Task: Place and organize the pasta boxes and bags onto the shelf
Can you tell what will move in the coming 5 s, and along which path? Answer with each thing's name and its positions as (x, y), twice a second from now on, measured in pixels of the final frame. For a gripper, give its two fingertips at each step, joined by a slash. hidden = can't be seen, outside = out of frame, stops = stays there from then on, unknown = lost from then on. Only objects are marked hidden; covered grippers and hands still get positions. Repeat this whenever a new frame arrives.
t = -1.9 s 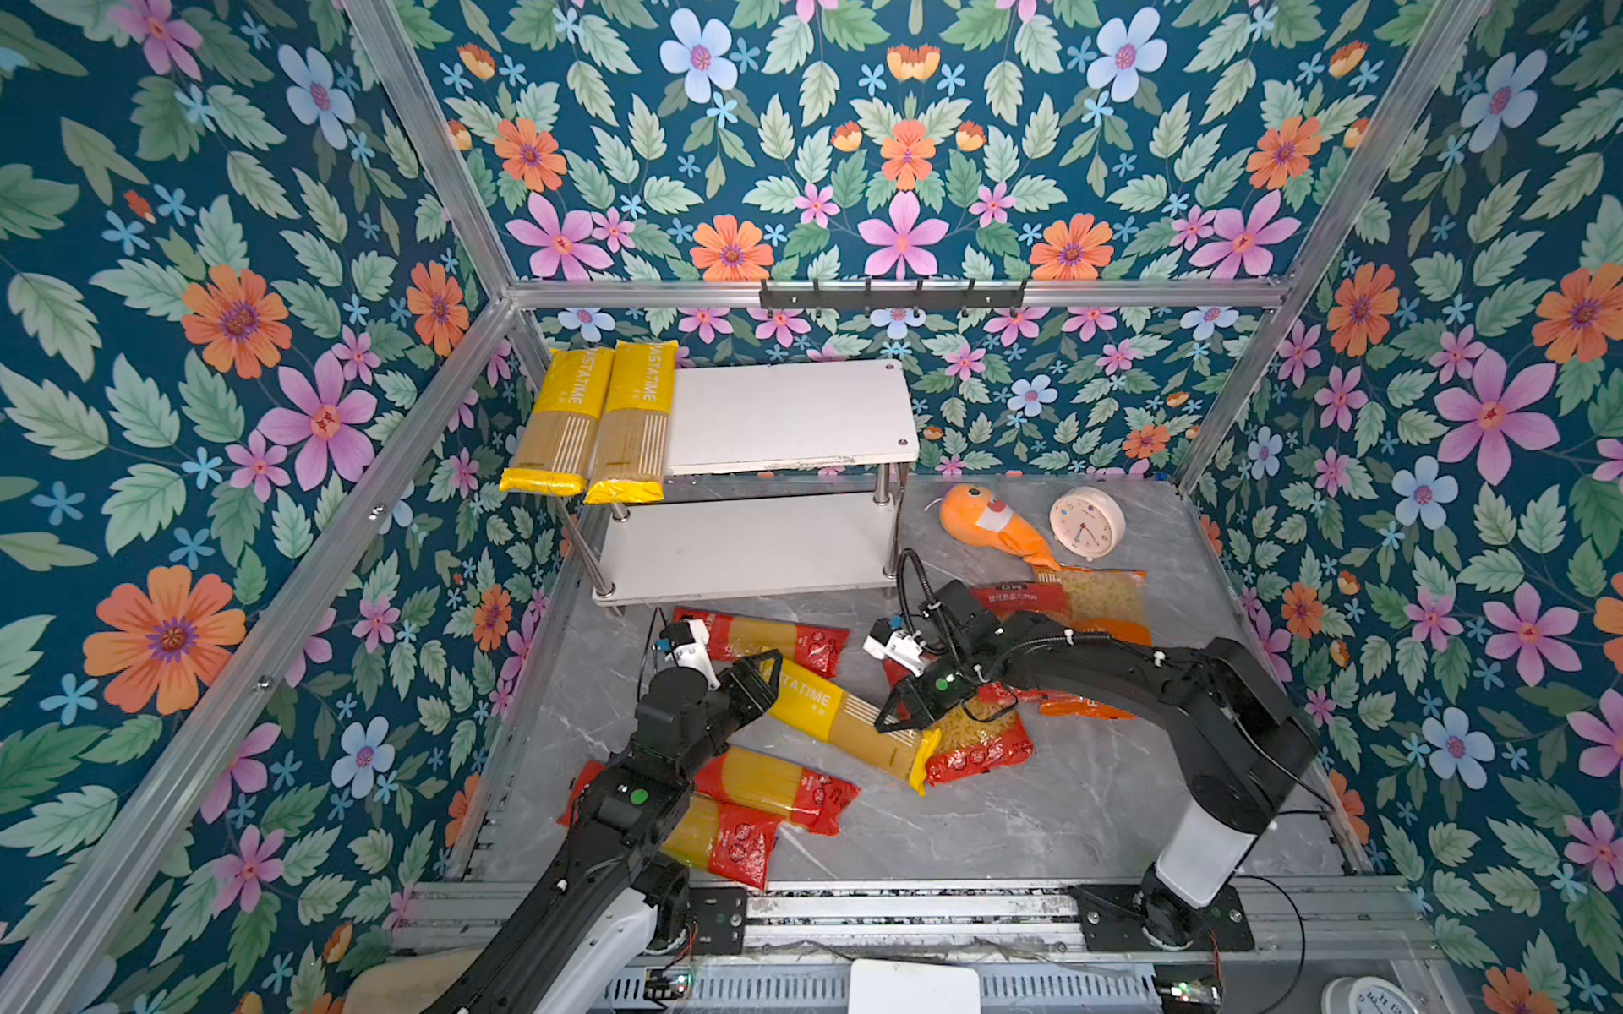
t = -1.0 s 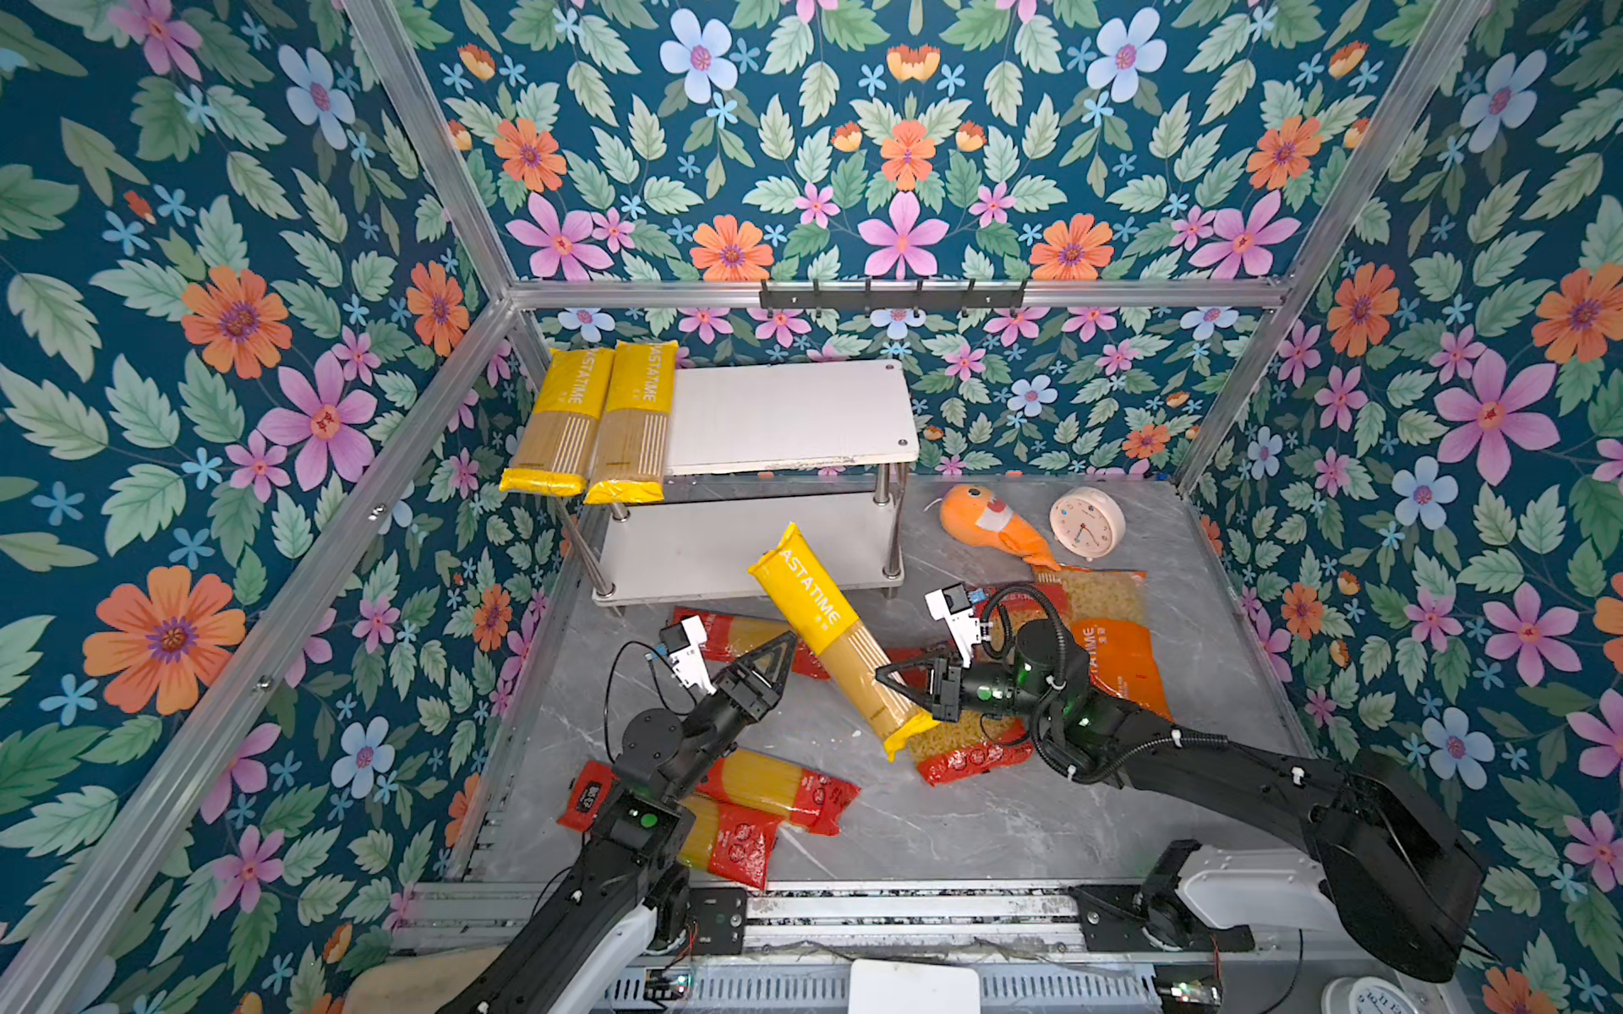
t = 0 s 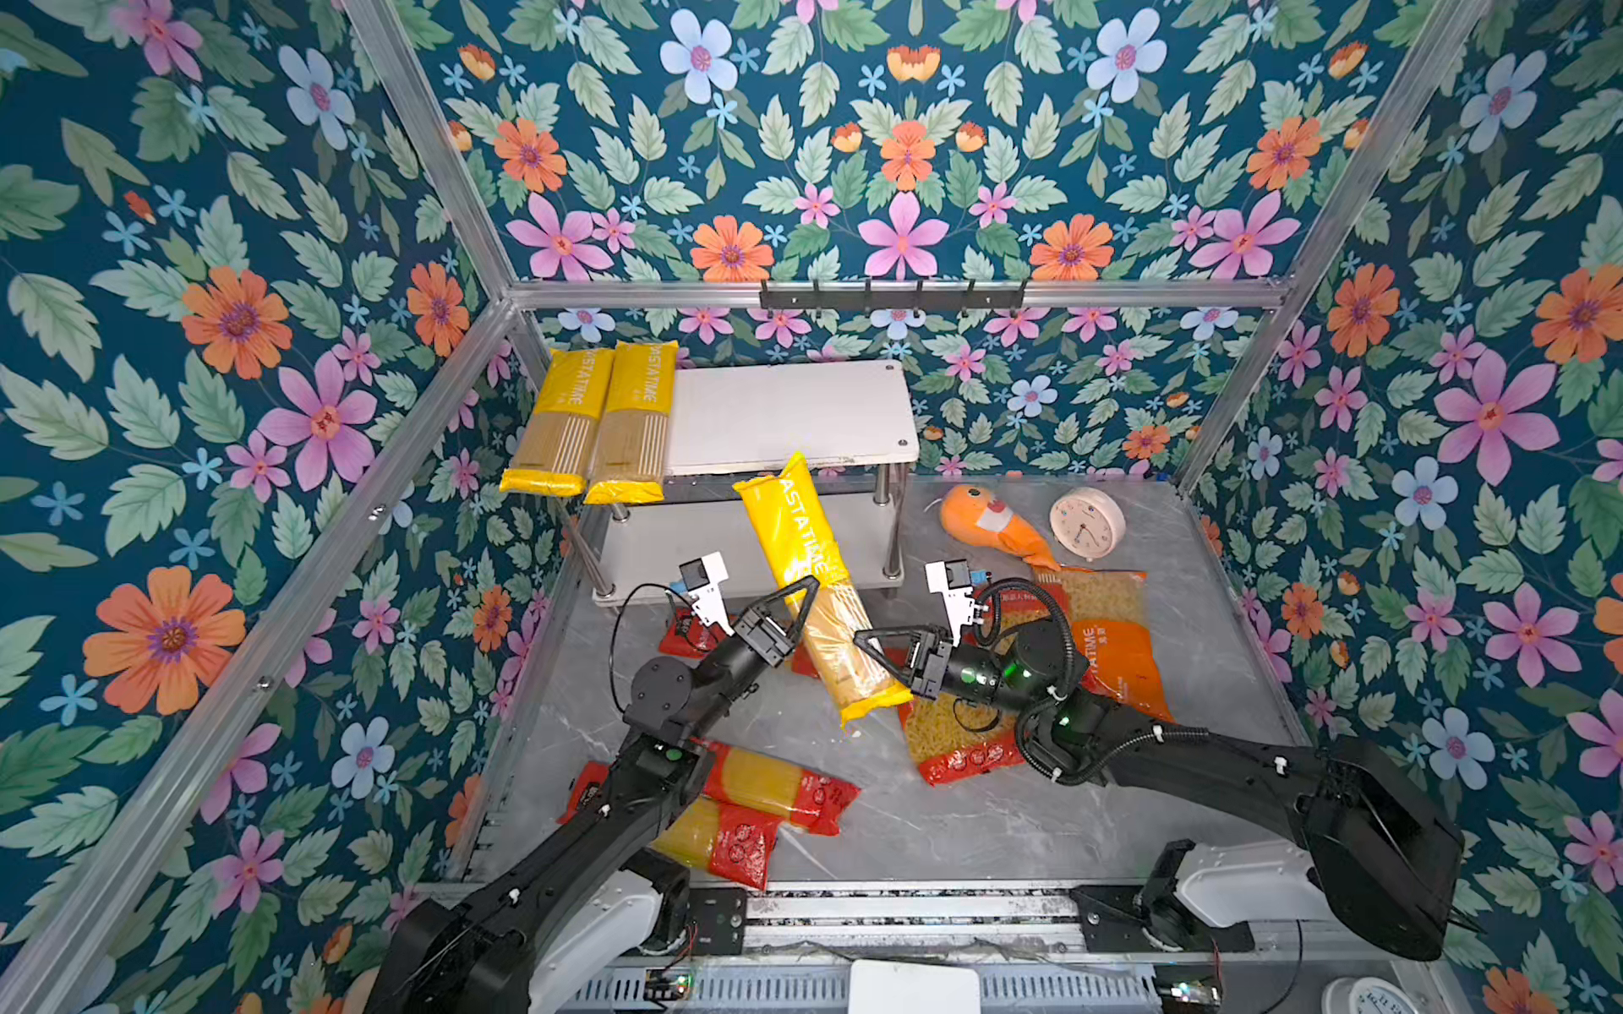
yellow spaghetti bag: (819, 586) (827, 578) (811, 551) (796, 489) (780, 451) (766, 431) (768, 431) (773, 432) (751, 429) (711, 422) (702, 421)
robot's left gripper: (813, 581)/(814, 580) (828, 563)/(831, 561) (807, 541)/(811, 538) (763, 525)/(769, 507) (750, 534)/(755, 514) (725, 548)/(720, 530) (754, 504)/(754, 481) (775, 494)/(776, 486) (761, 480)/(763, 474) (707, 478)/(708, 471) (703, 471)/(704, 464)
robot's right gripper: (855, 638)/(855, 638) (843, 643)/(849, 638) (826, 617)/(828, 617) (818, 524)/(819, 525) (800, 472)/(800, 473) (774, 450)/(779, 465) (812, 498)/(822, 520) (854, 595)/(867, 613) (839, 599)/(854, 616) (831, 607)/(846, 623) (827, 615)/(843, 629)

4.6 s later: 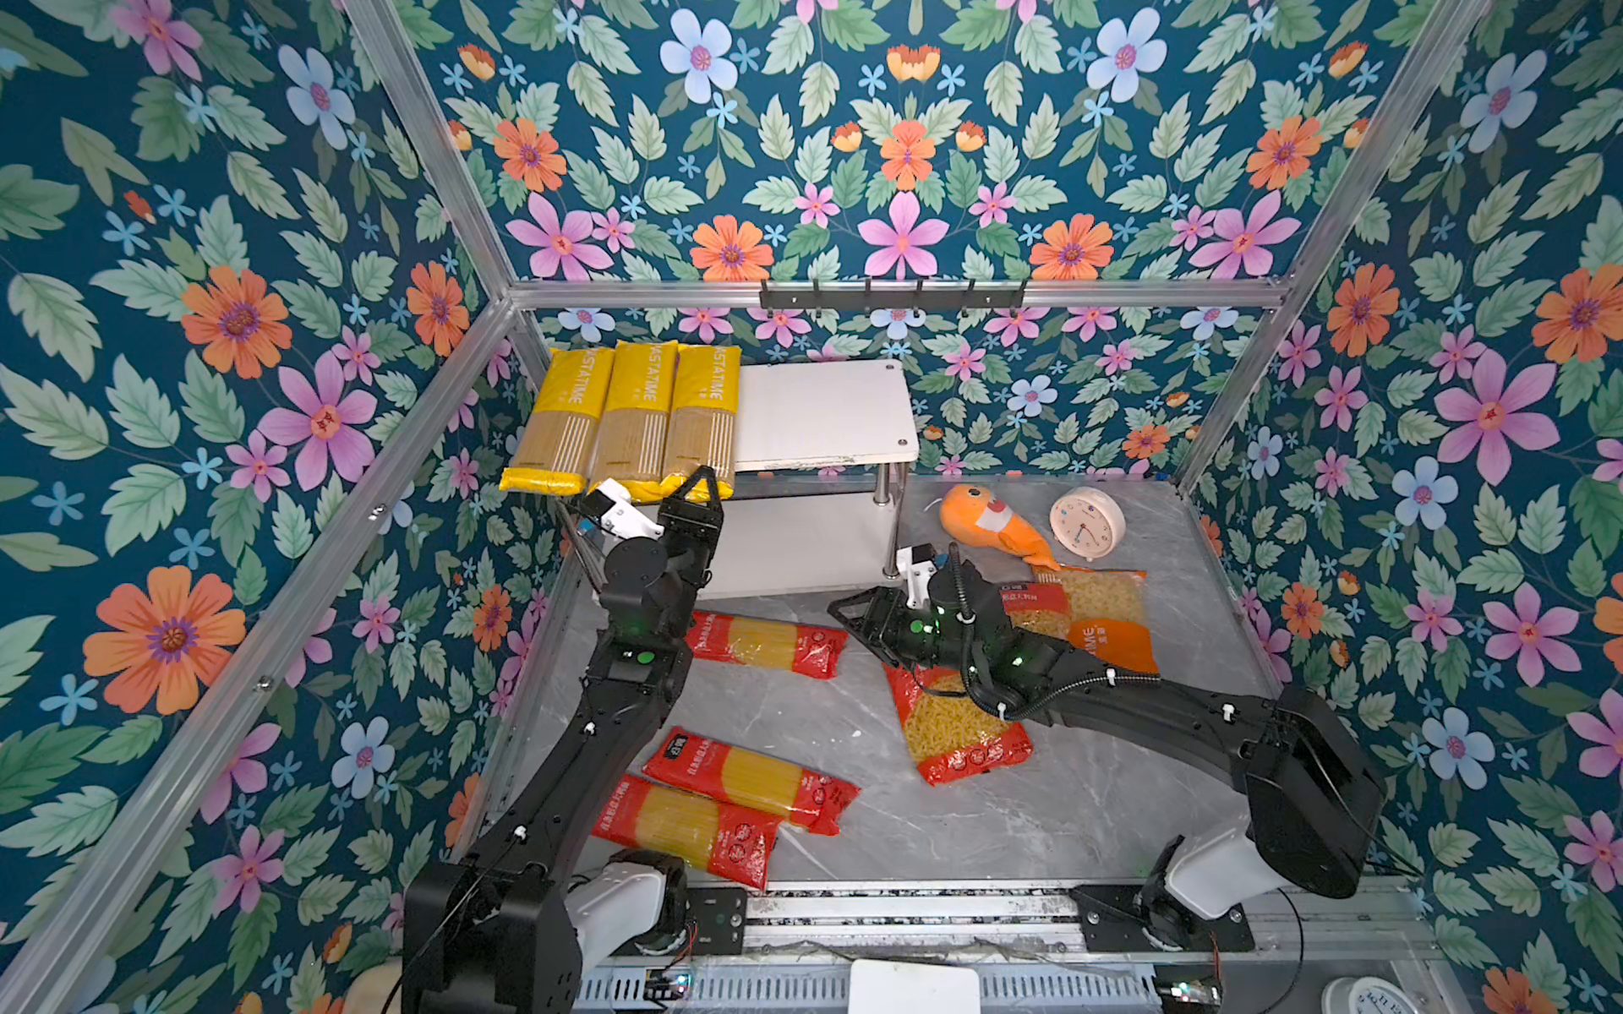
red spaghetti bag: (753, 641) (753, 641) (753, 641) (753, 641) (753, 641) (753, 641) (753, 641) (777, 662) (792, 684) (792, 697) (802, 698)
robot's left gripper: (704, 475)/(705, 469) (704, 470)/(705, 464) (702, 479)/(708, 457) (710, 519)/(728, 493) (772, 611)/(803, 600) (776, 684)/(813, 668) (765, 696)/(801, 676) (723, 672)/(754, 645) (706, 700)/(738, 670) (734, 722)/(762, 692) (775, 698)/(801, 676)
robot's right gripper: (830, 608)/(846, 623) (827, 615)/(842, 629) (822, 614)/(838, 628) (821, 622)/(837, 637) (832, 662)/(854, 671) (850, 700)/(874, 707) (829, 661)/(846, 673) (845, 689)/(846, 689) (856, 712)/(871, 714) (825, 692)/(848, 692) (846, 745)/(866, 747)

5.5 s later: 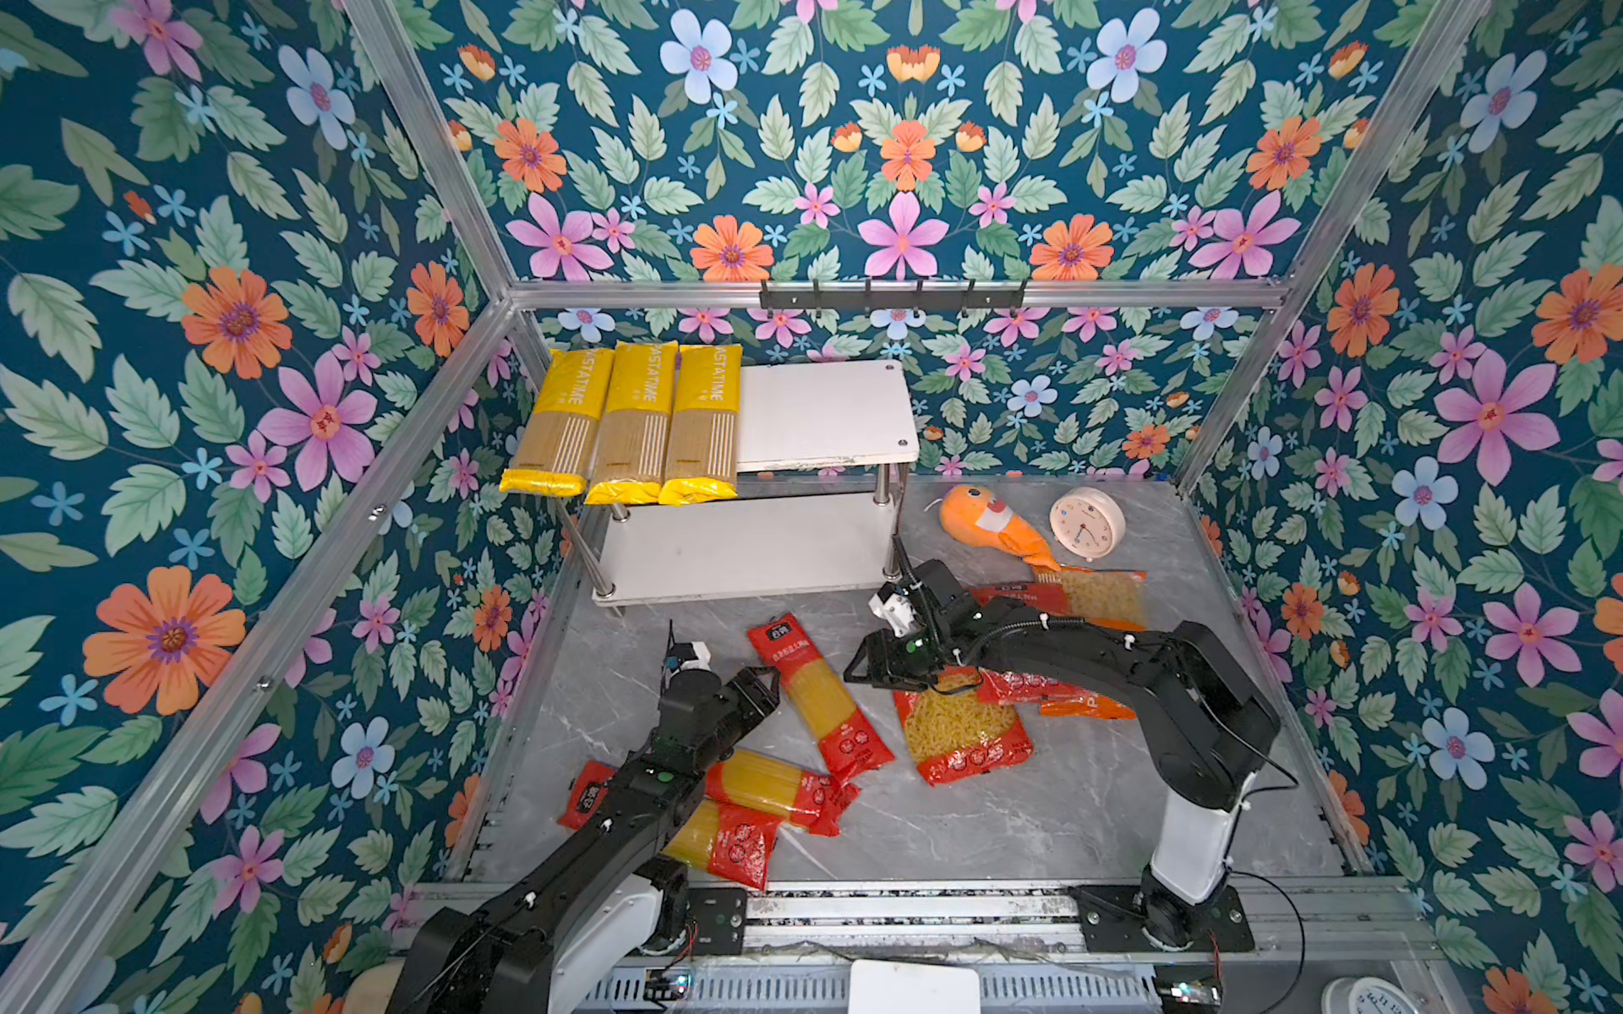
red spaghetti bag: (819, 695) (819, 695) (814, 695) (860, 712) (867, 730) (861, 732) (860, 731) (867, 707) (867, 659) (857, 631) (844, 625)
robot's left gripper: (751, 695)/(778, 672) (767, 713)/(789, 690) (788, 695)/(803, 681) (783, 678)/(801, 661) (808, 708)/(830, 692) (821, 723)/(841, 709) (818, 711)/(835, 701) (804, 665)/(827, 657) (798, 641)/(824, 638) (831, 617)/(846, 620) (840, 613)/(846, 615)
robot's right gripper: (846, 678)/(872, 683) (832, 686)/(854, 689) (822, 689)/(827, 690) (862, 700)/(864, 701) (872, 706)/(895, 719) (869, 717)/(893, 726) (860, 718)/(866, 721) (872, 698)/(874, 699) (881, 658)/(883, 658) (862, 636)/(864, 635) (856, 635)/(858, 634)

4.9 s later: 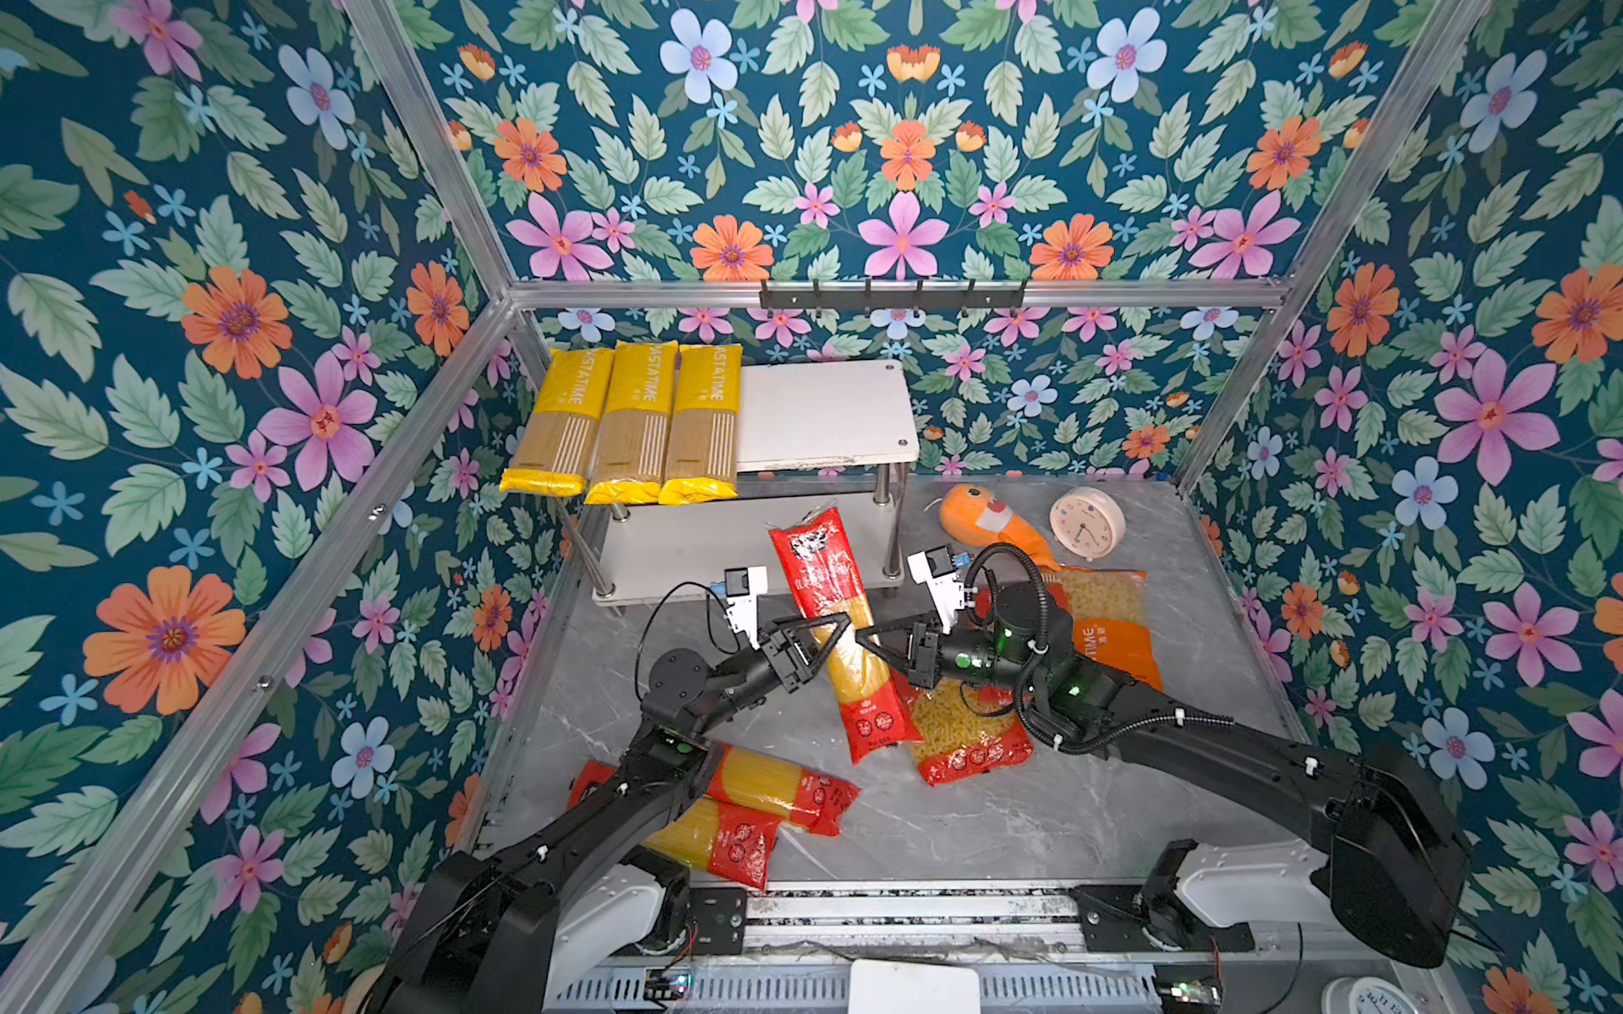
red spaghetti bag: (844, 631) (842, 602) (839, 578) (842, 570) (821, 499) (800, 427) (764, 412) stops
robot's left gripper: (840, 613)/(847, 616) (842, 597)/(846, 598) (840, 558)/(844, 557) (834, 552)/(841, 548) (793, 559)/(806, 554) (769, 636)/(786, 622) (767, 647)/(783, 631) (768, 644)/(784, 629) (769, 641)/(784, 626) (759, 631)/(784, 614) (742, 672)/(771, 651)
robot's right gripper: (856, 636)/(858, 635) (863, 637)/(876, 630) (872, 679)/(883, 671) (863, 658)/(865, 657) (843, 576)/(847, 576) (801, 464)/(805, 470) (755, 456)/(759, 463) (755, 459)/(768, 478) (779, 484)/(799, 505) (838, 608)/(862, 616) (834, 736)/(861, 736)

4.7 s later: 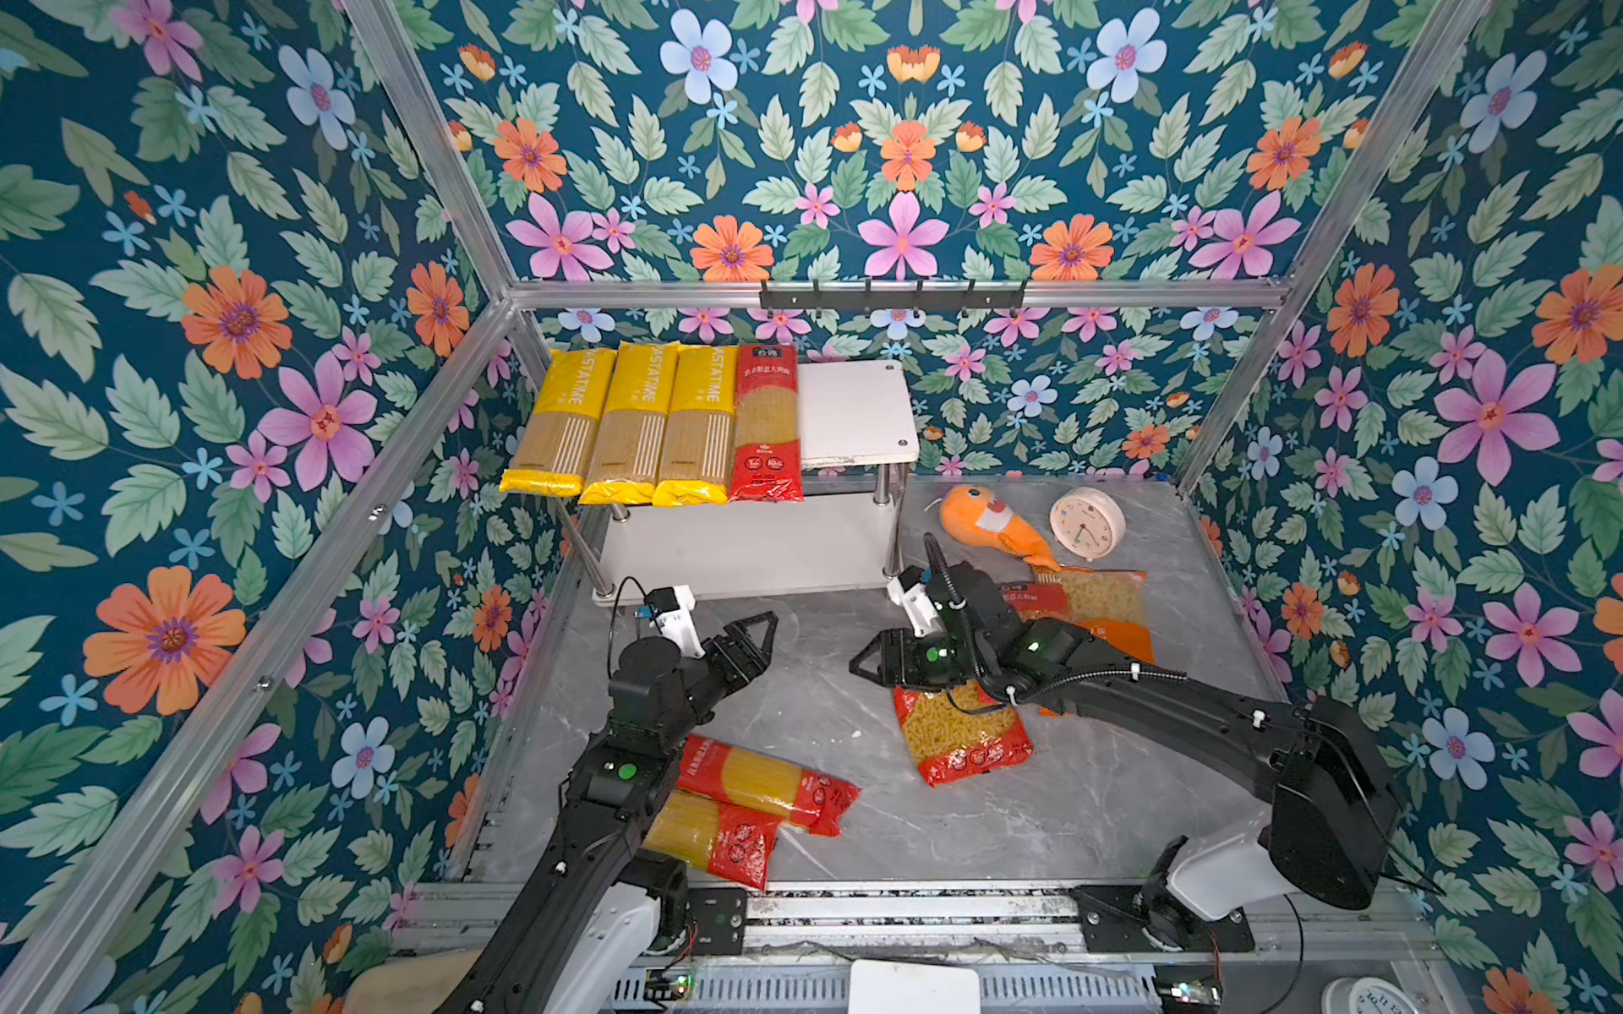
red spaghetti bag: (753, 781) (753, 781) (753, 781) (762, 771) (806, 723) (880, 695) (891, 710) (878, 729) (863, 736) stops
robot's left gripper: (746, 635)/(776, 617) (738, 687)/(767, 664) (736, 691)/(765, 667) (736, 681)/(765, 658) (743, 670)/(770, 649) (752, 674)/(777, 654) (765, 718)/(789, 699) (795, 730)/(821, 711) (808, 732)/(834, 716) stops
robot's right gripper: (850, 667)/(876, 670) (820, 765)/(848, 764) (812, 789)/(837, 784) (824, 783)/(826, 782) (872, 732)/(873, 732) (950, 716)/(951, 716) (945, 741)/(951, 741) (929, 724)/(951, 724) (865, 742)/(883, 742) stops

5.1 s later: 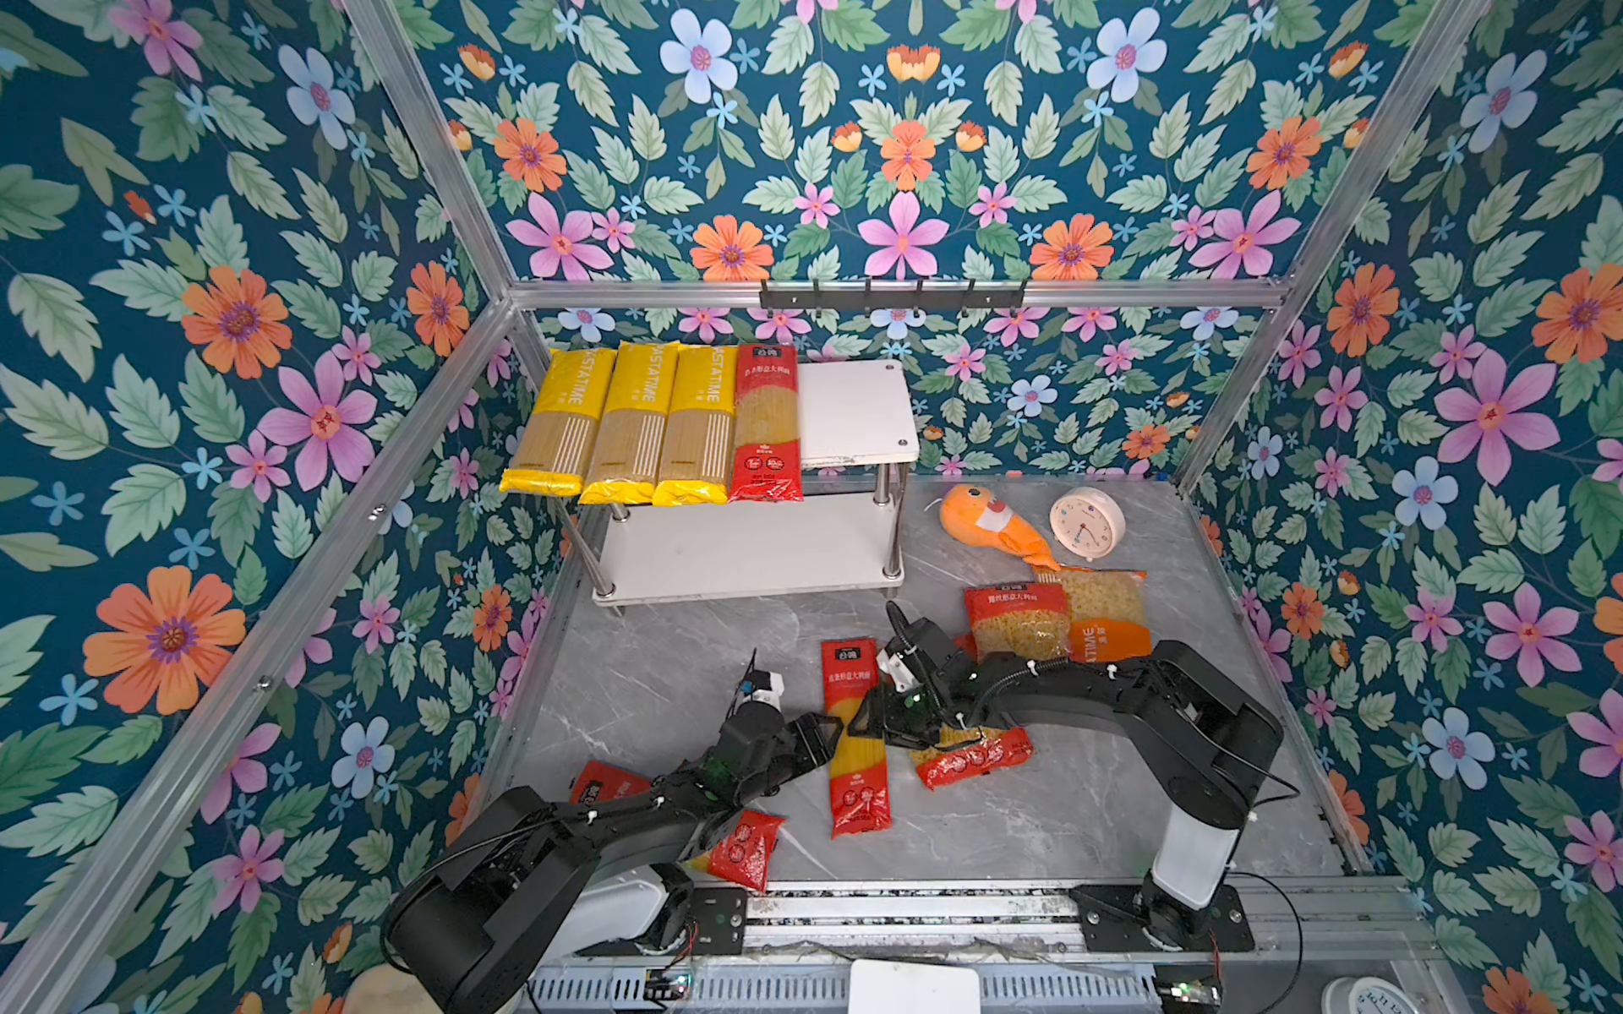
red spaghetti bag: (855, 735) (847, 732) (847, 723) (847, 692) (834, 692) (832, 687) (840, 680) (847, 677) (846, 674) stops
robot's left gripper: (813, 738)/(840, 725) (824, 734)/(837, 727) (811, 719)/(829, 710) (791, 673)/(816, 670) (796, 665)/(824, 673) (812, 665)/(844, 680) (824, 664)/(852, 684) (837, 661)/(859, 683) (844, 658)/(855, 670) (846, 647)/(859, 657) (849, 645)/(858, 653)
robot's right gripper: (851, 733)/(878, 741) (848, 730)/(863, 736) (853, 725)/(858, 727) (852, 692)/(856, 692) (841, 705)/(844, 703) (837, 701)/(840, 698) (848, 698)/(850, 695) (856, 694)/(858, 691) (853, 693)/(854, 690) (852, 682)/(853, 679) (850, 682)/(854, 674)

